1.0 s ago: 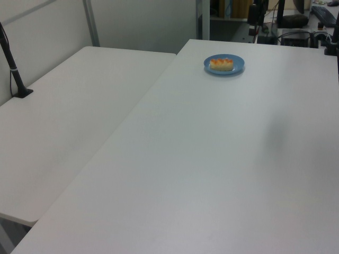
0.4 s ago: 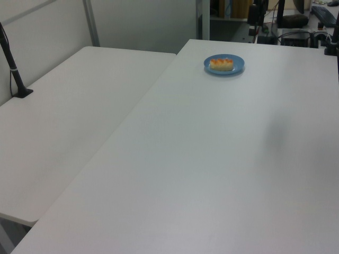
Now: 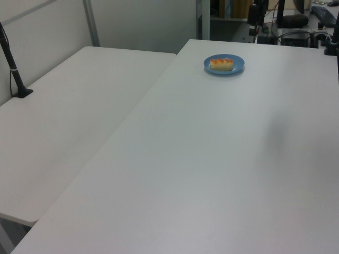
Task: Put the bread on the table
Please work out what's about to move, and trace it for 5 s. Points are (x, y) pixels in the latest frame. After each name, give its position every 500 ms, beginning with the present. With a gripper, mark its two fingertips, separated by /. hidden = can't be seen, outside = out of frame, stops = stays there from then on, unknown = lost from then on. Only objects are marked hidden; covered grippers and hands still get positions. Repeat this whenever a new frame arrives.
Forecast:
small bread loaf: (221, 65) (221, 65) (221, 65) (221, 65) (221, 65) (221, 64) (217, 56) (209, 66) (207, 90) (208, 99) (210, 101)
gripper: (260, 26)/(252, 36) (264, 23)/(259, 33) (250, 31)/(246, 43) (240, 46)/(233, 57) (233, 54)/(224, 64) (228, 60)/(221, 67) (221, 53)/(218, 57) (214, 62)/(210, 66) (212, 89)/(208, 94) (214, 89)/(205, 99) (219, 80)/(208, 92)

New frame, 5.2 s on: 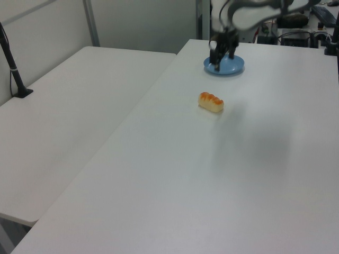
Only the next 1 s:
gripper: (229, 62)/(216, 74) (271, 11)/(256, 19) (271, 17)/(263, 26)

